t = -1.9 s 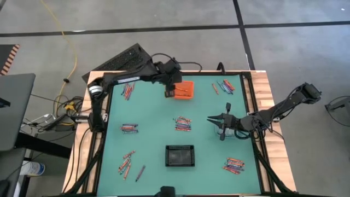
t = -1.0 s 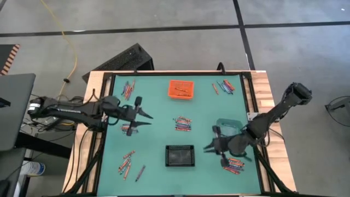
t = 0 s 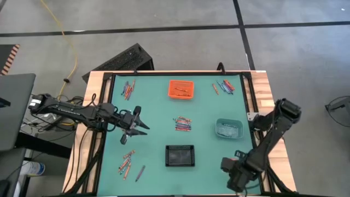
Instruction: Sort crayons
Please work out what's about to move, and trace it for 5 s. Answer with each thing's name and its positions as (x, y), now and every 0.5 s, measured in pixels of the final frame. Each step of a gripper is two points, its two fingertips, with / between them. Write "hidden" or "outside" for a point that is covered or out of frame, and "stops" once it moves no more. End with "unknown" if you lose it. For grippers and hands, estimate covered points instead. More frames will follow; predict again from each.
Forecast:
orange crayon: hidden hidden hidden (229, 171) (229, 172) hidden hidden hidden (182, 93) (182, 90) (182, 89)
robot's left gripper: (149, 129)/(147, 133) (149, 130)/(147, 134) (149, 130)/(147, 135) (149, 129)/(148, 133) (149, 129)/(148, 133) (150, 127)/(148, 132) (150, 126)/(149, 131) (149, 127)/(148, 131) (148, 128)/(147, 132) (143, 128)/(142, 132) (139, 122)/(140, 126)
robot's right gripper: (232, 174)/(232, 173) (233, 176)/(235, 172) (233, 176)/(235, 172) (233, 175)/(235, 171) (233, 175)/(233, 174) (222, 171)/(222, 171) (193, 136)/(193, 136) (182, 91)/(183, 90) (182, 89)/(183, 86) (190, 104)/(191, 100) (183, 139)/(181, 135)

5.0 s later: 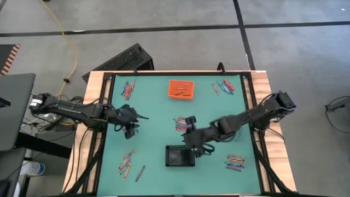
purple crayon: (130, 130) (130, 130) (130, 130) (130, 130) (130, 130) (130, 134) hidden hidden hidden (181, 157) (183, 151)
teal crayon: (131, 132) hidden (131, 132) (131, 132) (131, 132) (131, 141) (131, 145) stops
orange crayon: hidden (127, 127) (127, 127) (127, 127) (127, 127) (129, 132) (129, 137) stops
robot's left gripper: (139, 122)/(140, 126) (137, 121)/(137, 125) (137, 121)/(137, 125) (138, 122)/(138, 126) (138, 125)/(139, 127) (140, 124)/(140, 124) (161, 136)/(160, 136) (173, 159)/(173, 159) (180, 154)/(180, 156) (177, 152)/(175, 157) (153, 117)/(154, 122)
robot's right gripper: (183, 139)/(181, 135) (185, 141)/(184, 138) (187, 146)/(187, 143) (187, 146)/(187, 143) (187, 145)/(186, 142) (186, 144)/(186, 141) (186, 144)/(186, 141) (185, 139)/(185, 137) stops

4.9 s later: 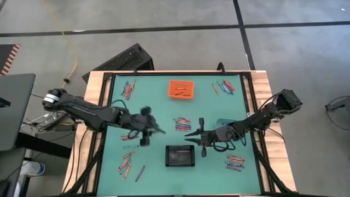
purple crayon: (130, 94) (130, 94) (130, 94) (130, 94) (130, 94) hidden hidden hidden (133, 91) (148, 107) (168, 144)
orange crayon: (133, 85) (133, 85) hidden hidden hidden hidden hidden hidden (141, 81) (138, 84) (137, 84)
robot's left gripper: (159, 126)/(159, 131) (144, 129)/(145, 133) (141, 132)/(142, 136) (138, 100)/(140, 103) (129, 88)/(132, 90) (129, 95)/(132, 97) (128, 96)/(131, 98) (130, 98)/(130, 98) (131, 95)/(132, 95) (147, 110)/(147, 110) (166, 146)/(166, 147)

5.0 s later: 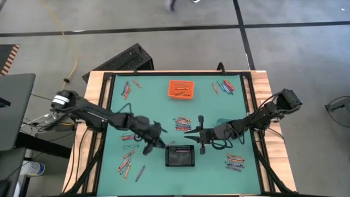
purple crayon: (168, 144) (172, 154) (176, 163) stops
robot's left gripper: (166, 146)/(166, 147) (174, 157)/(173, 158) (170, 147)/(169, 151) (162, 130)/(161, 134) (153, 135)/(152, 138) (149, 127)/(149, 131) (147, 128)/(146, 132) stops
robot's right gripper: (184, 136)/(184, 133) (184, 136)/(184, 133) (184, 136)/(184, 133) (194, 106)/(196, 104) (209, 87)/(212, 87) (209, 88)/(214, 86) (213, 91)/(218, 89) (214, 94)/(214, 93) (198, 87)/(198, 87) (182, 87)/(183, 86) (182, 91)/(183, 88)

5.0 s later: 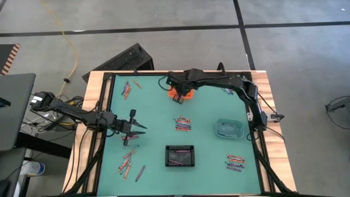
robot's right gripper: (182, 91)/(183, 88) (190, 138)/(192, 135) (213, 174)/(216, 170) (229, 181)/(231, 177) (229, 173)/(231, 170) (225, 170)/(227, 167) (228, 173)/(229, 169) (230, 172)/(232, 169) (231, 171)/(232, 168) (231, 170)/(231, 168) (223, 171)/(224, 171)

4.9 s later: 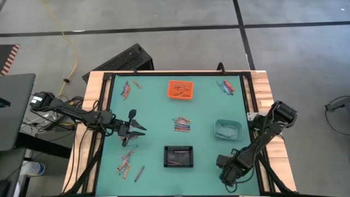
purple crayon: (182, 152) (181, 157) (181, 160) hidden hidden hidden hidden hidden (181, 160) stops
robot's left gripper: (146, 130)/(146, 134) (146, 130)/(146, 134) (146, 130)/(146, 134) (146, 130)/(146, 134) (146, 131)/(146, 134) (147, 131)/(146, 135) (147, 128)/(147, 131) (154, 110)/(154, 113) (156, 105)/(157, 108) (181, 115)/(180, 118) (187, 126)/(187, 129)
robot's right gripper: (227, 170)/(227, 170) (208, 165)/(208, 165) (176, 146)/(176, 146) (170, 155)/(170, 154) (177, 154)/(177, 151) (185, 158)/(184, 155) (188, 149)/(188, 147) (192, 119)/(193, 117) (192, 115)/(193, 113) (193, 120)/(194, 117) (202, 121)/(203, 119)

